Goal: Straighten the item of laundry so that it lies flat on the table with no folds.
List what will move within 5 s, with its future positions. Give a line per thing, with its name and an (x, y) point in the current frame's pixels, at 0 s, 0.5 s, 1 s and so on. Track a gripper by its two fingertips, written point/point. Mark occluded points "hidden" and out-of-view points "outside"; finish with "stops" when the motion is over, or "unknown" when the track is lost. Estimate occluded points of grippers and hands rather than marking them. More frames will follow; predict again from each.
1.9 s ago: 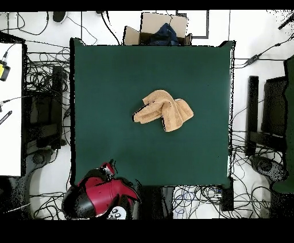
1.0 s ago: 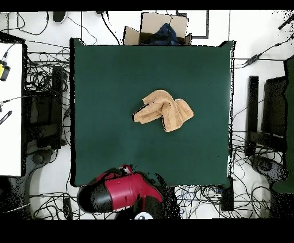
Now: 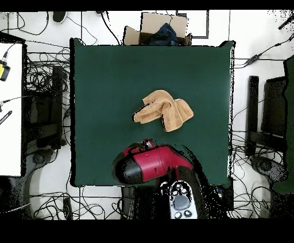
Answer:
robot gripper: (140, 149)/(150, 154) (148, 137)/(158, 142) (156, 122)/(165, 127) (155, 108)/(164, 112) (149, 99)/(158, 104) (146, 97)/(155, 102) (144, 97)/(153, 101) (143, 98)/(152, 101) (145, 99)/(154, 102) (153, 99)/(158, 106) (158, 97)/(161, 106)

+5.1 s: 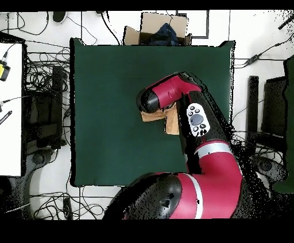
robot gripper: (159, 97)/(162, 105) (157, 83)/(165, 89) (148, 69)/(158, 73) (154, 69)/(157, 77) (158, 70)/(155, 80) (159, 77)/(152, 85) (159, 82)/(150, 88) (155, 90)/(145, 95) (149, 100)/(139, 103) (146, 105)/(136, 107) (143, 109)/(134, 109)

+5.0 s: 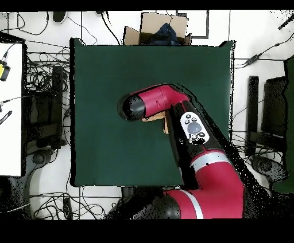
tan towel: (168, 111) (168, 111) (168, 111) (168, 111) (169, 111) (170, 110) (171, 108) (169, 102) (168, 87) (165, 71) (194, 60)
robot gripper: (143, 109)/(134, 109) (143, 110)/(134, 110) (145, 109)/(136, 112) (150, 109)/(142, 113) (155, 108)/(149, 112) (159, 105)/(156, 107) (161, 102)/(159, 104) (160, 93)/(158, 95) (159, 77)/(157, 79) (159, 62)/(158, 65) (185, 53)/(185, 57)

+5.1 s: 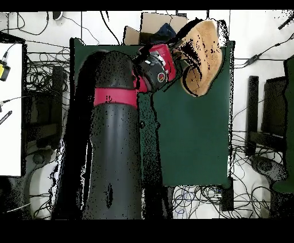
tan towel: (200, 57) (213, 58) (242, 71) (248, 86) (230, 95) (210, 111) (202, 126) (194, 134) (181, 135) (170, 130) (164, 132)
robot gripper: (190, 52)/(190, 55) (212, 37)/(214, 39) (238, 48)/(240, 51) (251, 69)/(253, 72) (234, 83)/(235, 86) (212, 103)/(213, 105) (202, 118)/(203, 120) (192, 127)/(194, 130) (178, 126)/(180, 129) (168, 120)/(170, 123) (161, 120)/(163, 122)

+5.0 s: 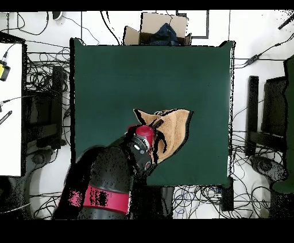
robot gripper: (161, 120)/(163, 122) (158, 119)/(160, 122) (156, 119)/(158, 122) (153, 117)/(157, 125) (151, 116)/(157, 129) (152, 115)/(158, 128) (164, 110)/(170, 122) (175, 107)/(183, 117) (164, 99)/(175, 105) (142, 99)/(153, 105) (126, 103)/(137, 108)

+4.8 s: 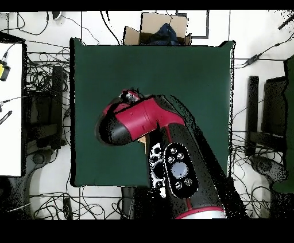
robot gripper: (128, 101)/(140, 107) (123, 105)/(134, 111) (128, 111)/(139, 117) (121, 118)/(132, 123) (101, 116)/(113, 121) (109, 116)/(121, 121) (128, 115)/(139, 121) (140, 112)/(151, 118) (149, 111)/(161, 117) (156, 115)/(167, 120) (156, 117)/(167, 121)

